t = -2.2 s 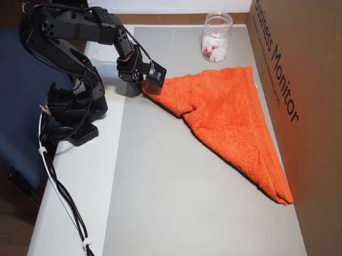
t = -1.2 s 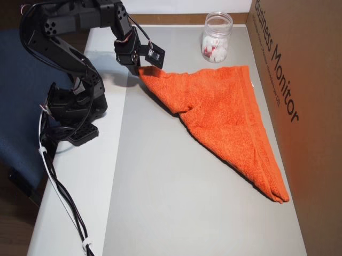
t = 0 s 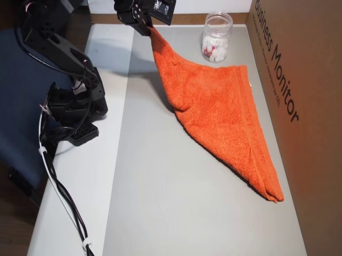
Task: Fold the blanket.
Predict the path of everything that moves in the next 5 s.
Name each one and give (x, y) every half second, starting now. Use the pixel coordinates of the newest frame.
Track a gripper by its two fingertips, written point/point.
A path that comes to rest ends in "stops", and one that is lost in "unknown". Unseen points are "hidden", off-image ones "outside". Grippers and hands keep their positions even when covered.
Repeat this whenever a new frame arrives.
black robot gripper: (149, 35)/(152, 30) (171, 38)/(175, 33) (190, 49)/(194, 44) (195, 65)/(199, 58) (153, 78)/(158, 67) (138, 93)/(145, 77) (140, 93)/(147, 75) (141, 91)/(146, 74) (141, 90)/(146, 72) (141, 88)/(145, 73) (138, 85)/(141, 78)

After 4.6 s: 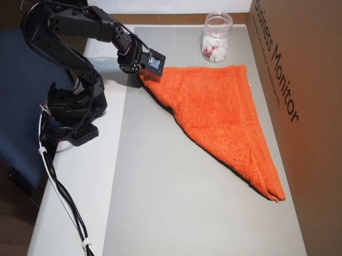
orange towel: (222, 116) (222, 116) (224, 116) (229, 117) (231, 118) (234, 121) (238, 126) (242, 131) (244, 135) (246, 137) (246, 139)
black robot gripper: (141, 87)/(145, 74) (137, 84)/(140, 79) (142, 73)/(146, 68) (155, 65)/(159, 59) (171, 62)/(177, 54) (187, 65)/(194, 56) (207, 71)/(214, 60) (230, 96)/(236, 85) (254, 126)/(257, 116) (265, 152)/(267, 143) (267, 174)/(269, 166)

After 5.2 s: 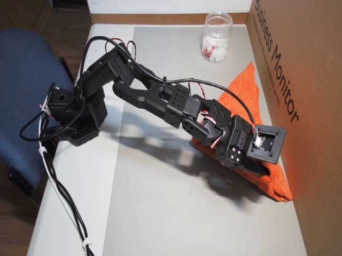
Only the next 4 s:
black robot gripper: (268, 174)/(269, 167) (264, 174)/(270, 165) (267, 174)/(272, 166) (270, 174)/(274, 167) (270, 173)/(273, 168) (260, 170)/(263, 164) (245, 150)/(248, 145) (232, 137)/(234, 133) (222, 137)/(225, 133)

